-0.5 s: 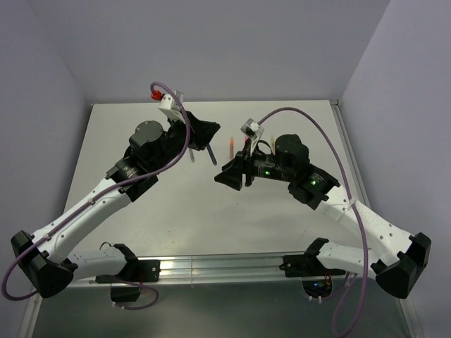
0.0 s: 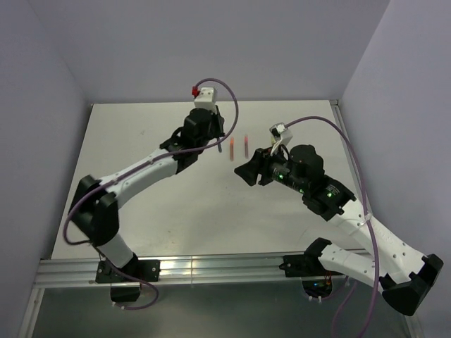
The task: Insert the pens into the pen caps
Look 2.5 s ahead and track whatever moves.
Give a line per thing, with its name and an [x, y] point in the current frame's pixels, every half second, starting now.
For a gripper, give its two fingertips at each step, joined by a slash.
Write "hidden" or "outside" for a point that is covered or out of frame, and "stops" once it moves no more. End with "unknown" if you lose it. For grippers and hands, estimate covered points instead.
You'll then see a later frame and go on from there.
blue pen: [218, 139] [214, 140] [214, 148] stops
robot's left gripper: [219, 119]/[222, 119] [214, 126]/[217, 126] [213, 136]/[216, 136] [210, 136]/[217, 136] [204, 117]/[213, 115] [170, 130]/[183, 129]
robot's right gripper: [236, 169]/[247, 164] [244, 169]/[255, 165] [244, 169]/[256, 165] [244, 169]/[256, 165] [242, 161]/[260, 158] [246, 157]/[266, 154]

